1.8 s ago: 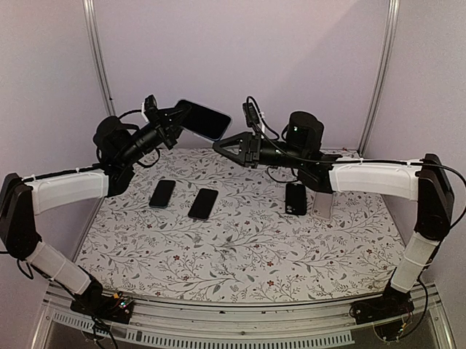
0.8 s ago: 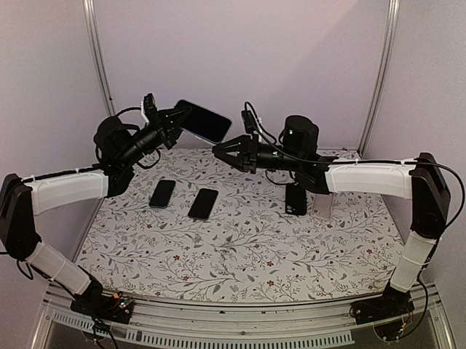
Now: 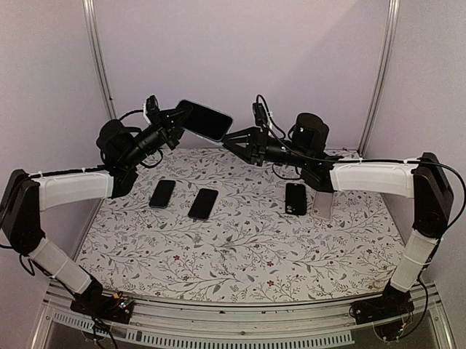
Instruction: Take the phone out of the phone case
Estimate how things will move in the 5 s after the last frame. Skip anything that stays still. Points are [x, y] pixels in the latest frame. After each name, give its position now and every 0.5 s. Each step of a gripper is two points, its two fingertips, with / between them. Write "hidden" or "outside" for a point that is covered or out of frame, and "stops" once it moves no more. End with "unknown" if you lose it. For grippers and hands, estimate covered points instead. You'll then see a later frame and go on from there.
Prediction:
blue phone: [204, 120] [203, 115] [210, 121] [217, 129] [230, 145] [231, 166] [232, 175] [234, 178] [236, 180] [239, 184] [243, 189]
clear case with white ring: [204, 122] [203, 116] [210, 123] [217, 131] [230, 147] [233, 167] [233, 176] [235, 179] [237, 181] [240, 185] [244, 189]
robot's left gripper: [194, 111]/[193, 110] [195, 106]/[194, 104] [202, 115]/[201, 109] [203, 137]/[206, 121] [189, 142]/[203, 134] [216, 149]/[238, 153] [226, 162]/[248, 171] [229, 167]/[249, 177] [229, 169]/[250, 180] [231, 172]/[251, 185] [233, 176]/[252, 188]
robot's right gripper: [225, 137]/[226, 142] [225, 131]/[226, 134] [226, 130]/[226, 131] [237, 140]/[237, 141] [248, 151]/[249, 152] [249, 165]/[251, 166] [250, 175]/[252, 175] [250, 175]/[252, 175] [252, 177]/[253, 178] [253, 183]/[254, 184] [255, 187]/[257, 188]

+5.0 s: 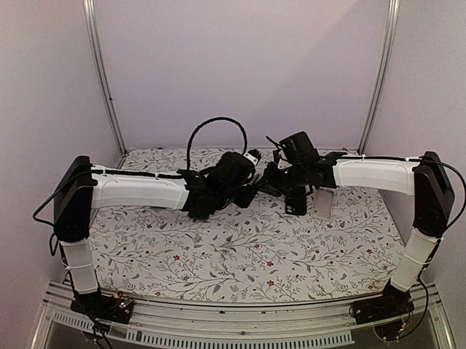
blue phone: [243, 190] [248, 193] [249, 194] [247, 193] [245, 193] [243, 192] [239, 194] [235, 182] [230, 178] [227, 176] [225, 176]
clear case with white ring: [244, 190] [249, 193] [250, 194] [247, 193] [244, 193] [242, 192] [239, 193] [248, 194] [250, 198] [262, 200] [260, 177]
robot's left gripper: [234, 176]/[252, 188] [244, 182]/[252, 188] [251, 187]/[252, 187] [251, 184]/[251, 185] [247, 184]/[248, 184] [244, 185]/[245, 185] [242, 185]/[242, 185] [232, 166]/[233, 166] [226, 164]/[226, 164] [223, 161]/[224, 161] [221, 161]/[222, 161]
robot's right gripper: [255, 187]/[256, 188] [256, 188]/[257, 189] [257, 188]/[258, 189] [257, 186]/[259, 187] [256, 185]/[257, 186] [255, 187]/[257, 188] [255, 188]/[257, 189] [271, 195]/[272, 196] [272, 201]/[273, 202] [282, 208]/[282, 208] [283, 195]/[284, 195]

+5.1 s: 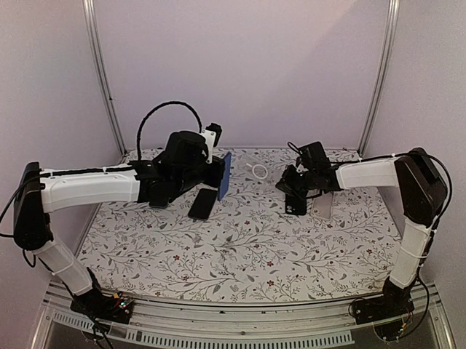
blue phone: [224, 176] [224, 175] [226, 180] [228, 186] [231, 195] [239, 202] [242, 210] hidden hidden hidden [236, 212]
clear case with white ring: [259, 172] [259, 164] [259, 171] [259, 179] stops
robot's left gripper: [220, 161]/[221, 161] [220, 160]/[221, 161] [226, 169]/[227, 169] [228, 171]/[228, 171] [232, 183]/[233, 183] [244, 192]/[244, 193] [249, 200]/[249, 201] [250, 222]/[253, 226] [252, 225]/[256, 230] [243, 179]/[260, 191] [185, 161]/[213, 168]
robot's right gripper: [278, 186]/[279, 186] [277, 175]/[278, 176] [276, 189]/[278, 190] [274, 187]/[283, 194] [274, 157]/[292, 171] [298, 153]/[318, 168] [304, 151]/[324, 166] [304, 156]/[325, 171] [304, 158]/[325, 172] [305, 159]/[326, 172] [312, 162]/[336, 171]

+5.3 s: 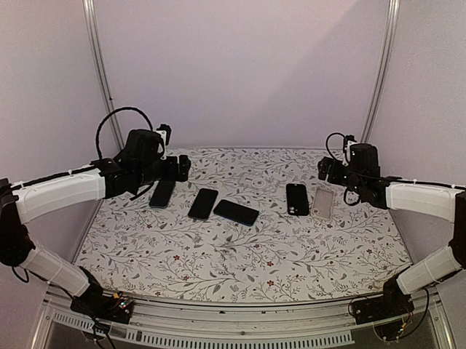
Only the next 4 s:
robot's left gripper: [161, 162]/[190, 164] [126, 173]/[152, 167] [107, 173]/[133, 168] [94, 188]/[118, 181] [98, 190]/[122, 186] [103, 178]/[128, 177] stops
robot's right gripper: [320, 164]/[345, 170] [348, 170]/[371, 175] [360, 176]/[384, 181] [356, 180]/[380, 181] [353, 179]/[377, 178] stops

